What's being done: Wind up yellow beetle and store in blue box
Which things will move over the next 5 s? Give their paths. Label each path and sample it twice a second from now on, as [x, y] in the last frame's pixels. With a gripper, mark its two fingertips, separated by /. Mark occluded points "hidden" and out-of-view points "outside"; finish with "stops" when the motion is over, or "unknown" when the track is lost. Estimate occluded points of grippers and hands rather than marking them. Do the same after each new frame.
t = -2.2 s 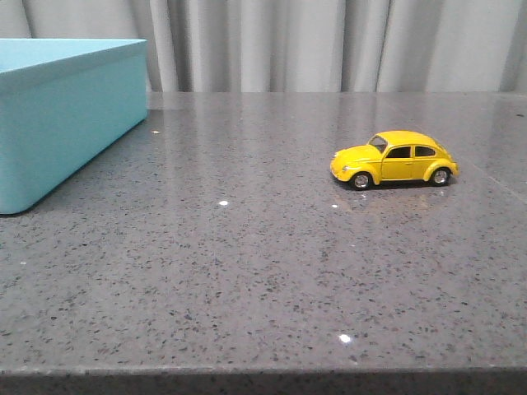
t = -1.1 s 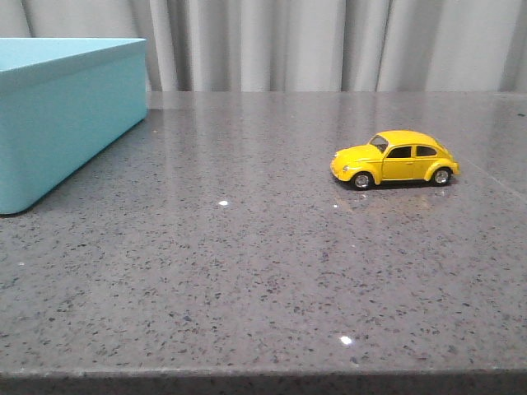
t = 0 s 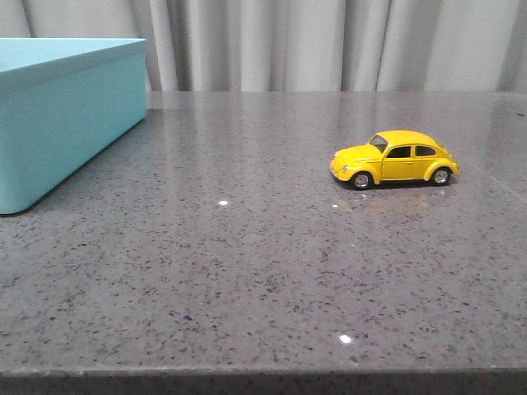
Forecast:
yellow toy beetle car: [394, 160] [394, 160] [394, 160] [387, 160] [382, 160] [423, 158] [463, 155] [395, 158] [262, 167] [210, 170] [206, 170]
robot's left gripper: outside outside outside outside outside outside outside outside outside outside [175, 27]/[204, 42]
robot's right gripper: outside [442, 19]/[484, 27] [371, 90]/[414, 99] [357, 105]/[409, 117] [355, 124]/[407, 134] [391, 127]/[446, 133] [468, 126]/[525, 130] outside outside stops

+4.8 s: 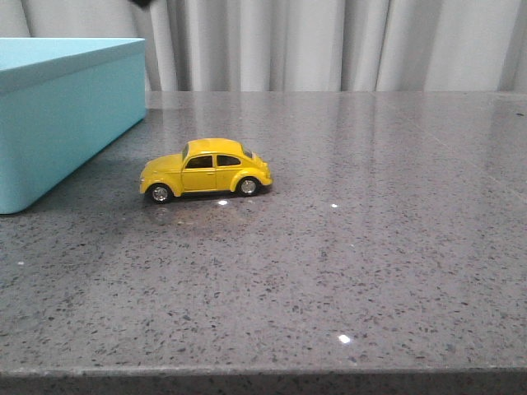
yellow toy beetle car: [206, 170] [206, 170] [206, 170] [207, 170] [228, 58] hidden hidden hidden hidden hidden hidden
robot's left gripper: outside [204, 99]/[228, 117] [208, 137]/[231, 157] [211, 140]/[223, 151] [224, 12]/[238, 17] outside outside outside/[4, 115] outside/[0, 68] outside outside

